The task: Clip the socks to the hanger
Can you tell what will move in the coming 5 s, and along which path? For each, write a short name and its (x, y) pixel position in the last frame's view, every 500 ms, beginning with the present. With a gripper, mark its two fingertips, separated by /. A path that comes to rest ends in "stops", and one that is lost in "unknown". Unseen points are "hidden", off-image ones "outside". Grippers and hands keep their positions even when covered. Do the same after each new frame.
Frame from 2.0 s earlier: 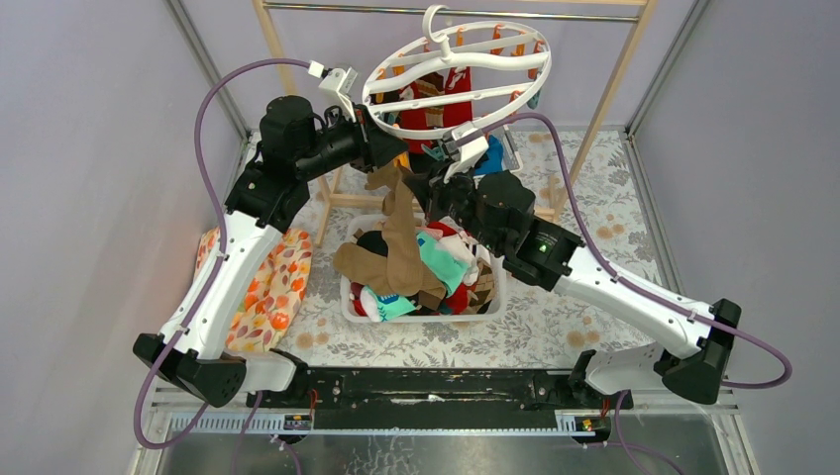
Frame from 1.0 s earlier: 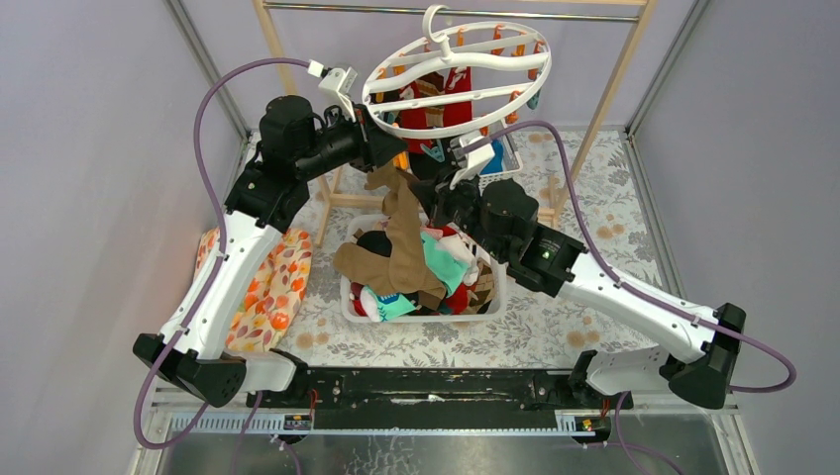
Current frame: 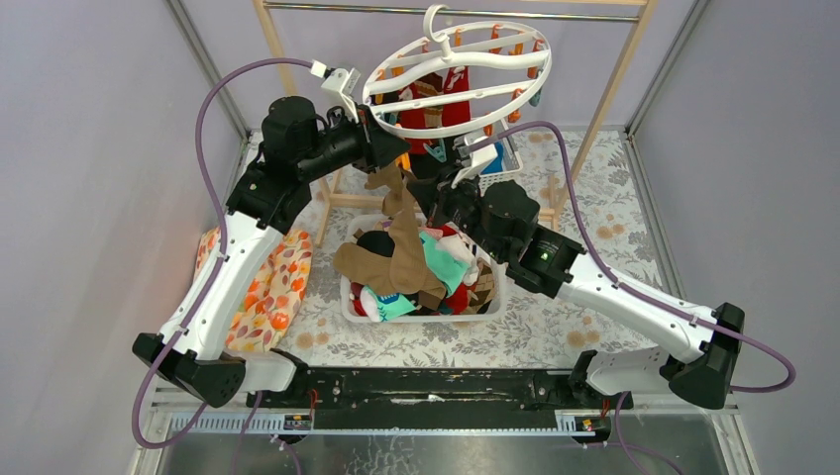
robot's left gripper: (407, 142)/(409, 143) (408, 142)/(409, 143) (409, 142)/(411, 143) (413, 146)/(415, 146) (406, 139)/(407, 140) (409, 148)/(410, 148) (408, 151)/(409, 151) (409, 151)/(410, 151) (409, 151)/(409, 151) (403, 152)/(414, 159) (397, 173)/(403, 178)
robot's right gripper: (410, 184)/(410, 184) (407, 177)/(407, 177) (413, 172)/(413, 172) (422, 209)/(422, 209) (414, 205)/(414, 205) (406, 191)/(406, 191) (406, 190)/(406, 190) (408, 179)/(408, 179) (411, 173)/(411, 173) (412, 169)/(412, 169) (424, 177)/(415, 173)

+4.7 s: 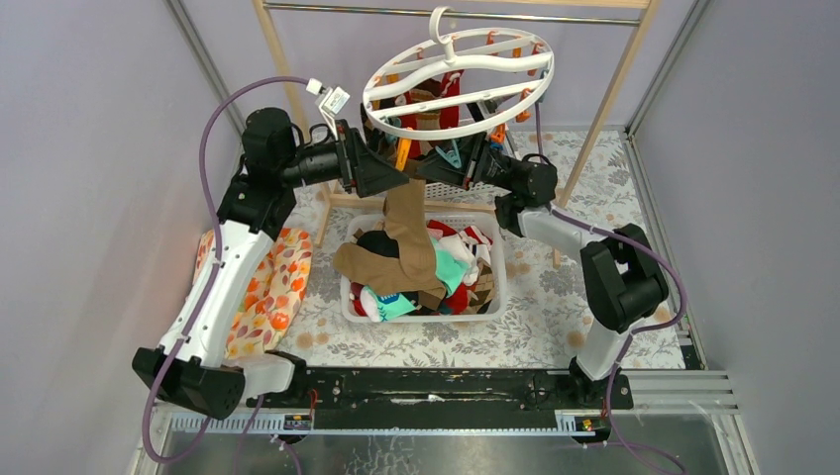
brown sock: (408, 230) (407, 225) (404, 220) (397, 213) (391, 206) (385, 200) (385, 197) (385, 193) (384, 190) (382, 185) (381, 180)
robot's left gripper: (399, 167)/(409, 176) (399, 173)/(399, 173) (390, 162)/(390, 162) (378, 158)/(378, 158) (377, 157)/(377, 157) (371, 151)/(371, 151) (361, 139)/(384, 148) (382, 134)/(400, 136) (390, 129)/(400, 128) (394, 125)/(394, 125) (386, 120)/(386, 120)
robot's right gripper: (416, 168)/(412, 167) (431, 189)/(421, 181) (447, 196)/(452, 187) (442, 158)/(449, 145) (421, 157)/(426, 141) (419, 152)/(420, 150) (403, 152)/(406, 150) (390, 147)/(393, 145) (387, 146)/(390, 144) (384, 175)/(419, 156) (430, 220)/(460, 209)

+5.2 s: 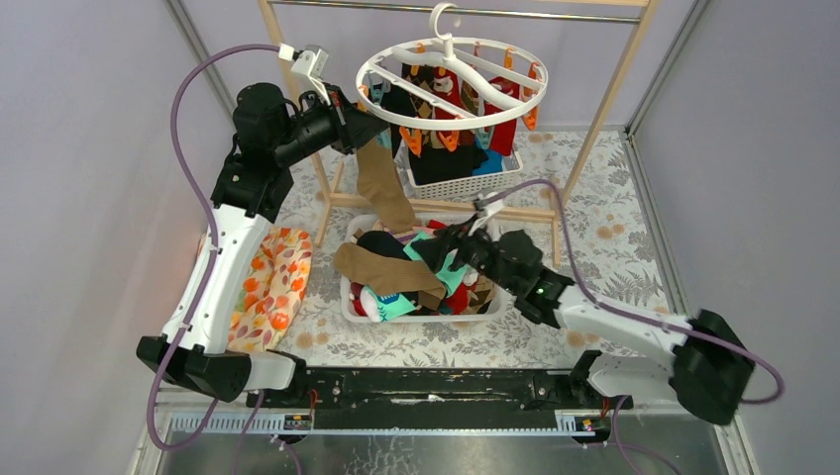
brown sock: (390, 274) (390, 274) (390, 274) (390, 274) (390, 274) (389, 274) (393, 268) (398, 260) stops
robot's right gripper: (412, 244)/(433, 232) (378, 214)/(398, 207) (411, 246)/(434, 233) (429, 291)/(442, 284) (425, 299)/(436, 295) (430, 297)/(447, 291) (435, 284)/(435, 284) (446, 253)/(446, 253) (419, 291)/(432, 267) (433, 279)/(462, 275) (463, 265)/(474, 269)

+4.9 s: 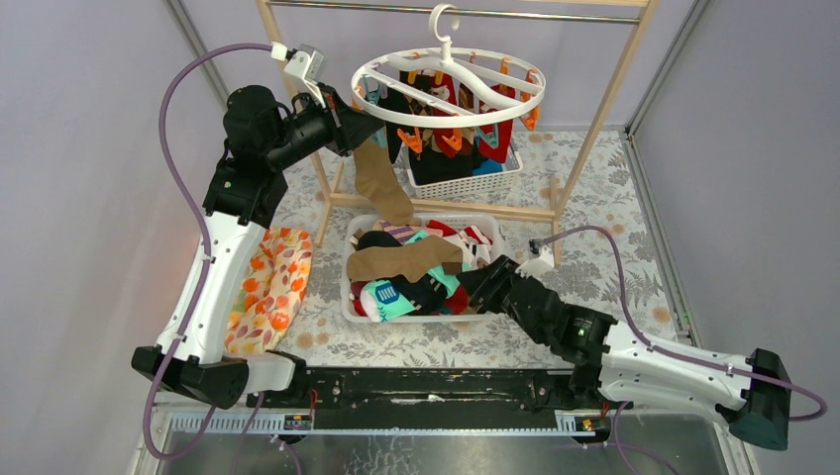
brown sock: (404, 260) (404, 260) (404, 260) (410, 254) (422, 258) (438, 271) (453, 283) stops
robot's right gripper: (460, 274)/(473, 280) (448, 264)/(465, 261) (452, 267)/(462, 264) (458, 248)/(458, 248) (491, 240)/(491, 240) (513, 224)/(513, 224) (410, 280)/(406, 275) (379, 263)/(398, 222) (394, 300)/(414, 264) (403, 295)/(418, 264) (402, 292)/(414, 267)

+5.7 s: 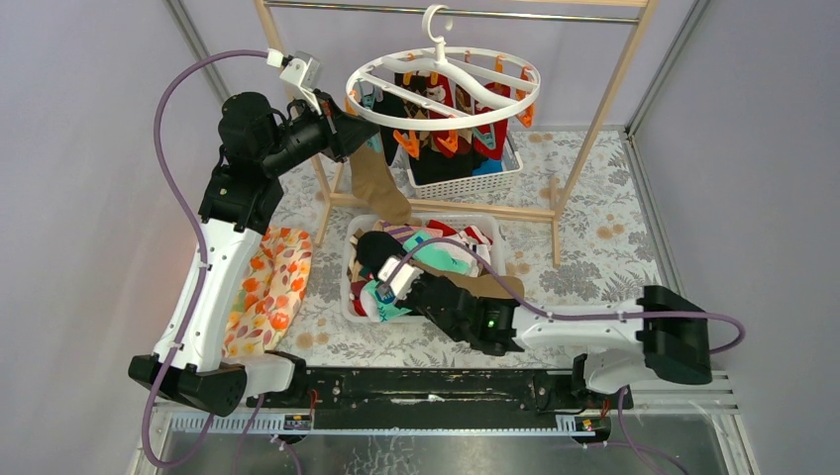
brown sock: (458, 285) (466, 295) (464, 299) (461, 300) (459, 304) (458, 304) (462, 283) (438, 269) (419, 242) (402, 210) (402, 209)
black sock with white stripes: (394, 266) (390, 271) (389, 275) (389, 275) (390, 282) (390, 283) (397, 282) stops
robot's right gripper: (403, 270)/(403, 270) (404, 269)/(404, 269) (398, 291)/(407, 280) (395, 291)/(409, 275) (396, 286)/(409, 272) (403, 287)/(403, 287) (410, 241)/(410, 241) (396, 215)/(396, 215) (390, 185)/(390, 185) (389, 168)/(389, 168) (390, 166)/(390, 166)

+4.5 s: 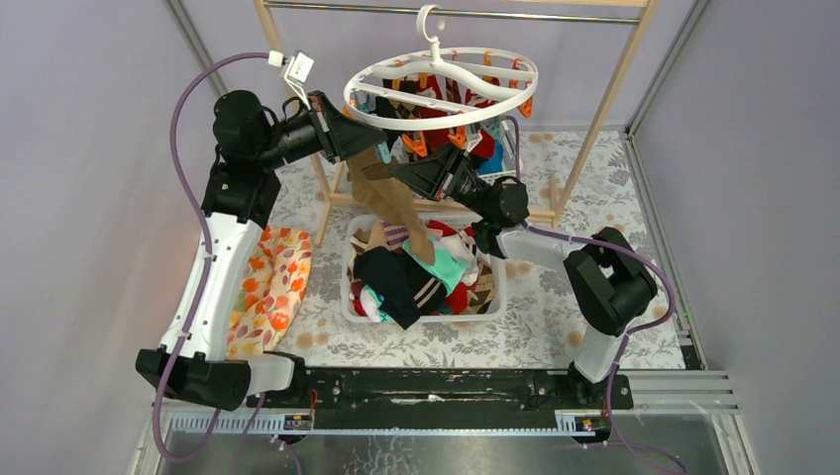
brown sock: (402, 210) (402, 209) (401, 206) (399, 199) (399, 197) (399, 196) (394, 197) (388, 197) (382, 193) (379, 190) (376, 188)
robot's left gripper: (385, 132)/(385, 132) (385, 133)/(385, 133) (385, 134)/(385, 134) (386, 135)/(386, 135) (383, 133)/(387, 136) (379, 132)/(390, 140) (378, 154)/(386, 161) (378, 156)/(381, 158) (370, 148)/(373, 150) (367, 145)/(370, 147) (364, 142)/(367, 144)
robot's right gripper: (389, 168)/(389, 168) (390, 166)/(390, 166) (391, 163)/(391, 163) (394, 155)/(394, 155) (393, 153)/(393, 153) (392, 154)/(391, 153) (386, 159)/(385, 159) (392, 161)/(383, 160) (418, 188)/(413, 181) (430, 163)/(430, 147) (414, 143)/(419, 128)

